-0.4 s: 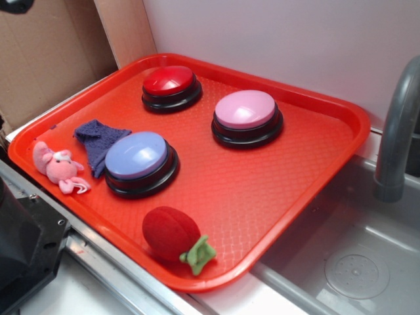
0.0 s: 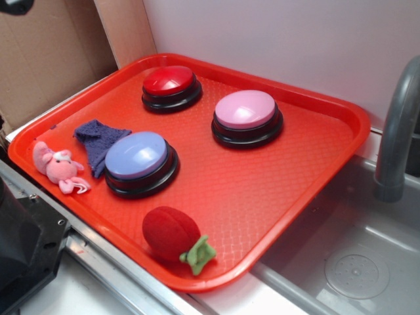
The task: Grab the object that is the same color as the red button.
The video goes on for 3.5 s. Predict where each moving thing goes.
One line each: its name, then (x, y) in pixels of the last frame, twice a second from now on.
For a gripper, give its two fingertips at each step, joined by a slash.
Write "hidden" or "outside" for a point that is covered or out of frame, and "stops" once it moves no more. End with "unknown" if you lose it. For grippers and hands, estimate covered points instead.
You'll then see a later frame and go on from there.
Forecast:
red plush strawberry: (177, 239) (177, 239) (177, 239) (178, 240) (181, 246) (185, 247) (164, 234) (135, 173)
robot's right gripper: outside/(20, 14) (23, 51)/(56, 57) (78, 121)/(116, 137) (115, 171)/(156, 192) (142, 214)/(187, 236) (163, 235)/(206, 258) (160, 234)/(190, 249) (130, 175)/(158, 185)

